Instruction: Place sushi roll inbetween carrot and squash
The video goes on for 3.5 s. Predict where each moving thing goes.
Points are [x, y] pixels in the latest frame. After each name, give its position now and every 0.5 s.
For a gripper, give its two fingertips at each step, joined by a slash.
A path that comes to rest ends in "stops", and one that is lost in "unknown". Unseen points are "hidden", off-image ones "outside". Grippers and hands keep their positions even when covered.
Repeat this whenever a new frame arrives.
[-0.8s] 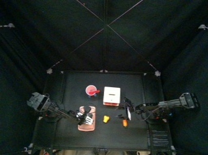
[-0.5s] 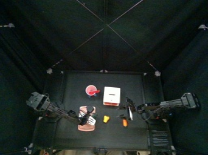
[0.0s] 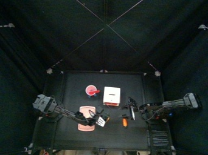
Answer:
left gripper: [100, 122]/[102, 119] [109, 122]/[110, 119] [110, 122]/[111, 119] [110, 122]/[112, 118] [111, 122]/[112, 118] [110, 123]/[112, 117] [111, 125]/[112, 118] [111, 126]/[112, 119]

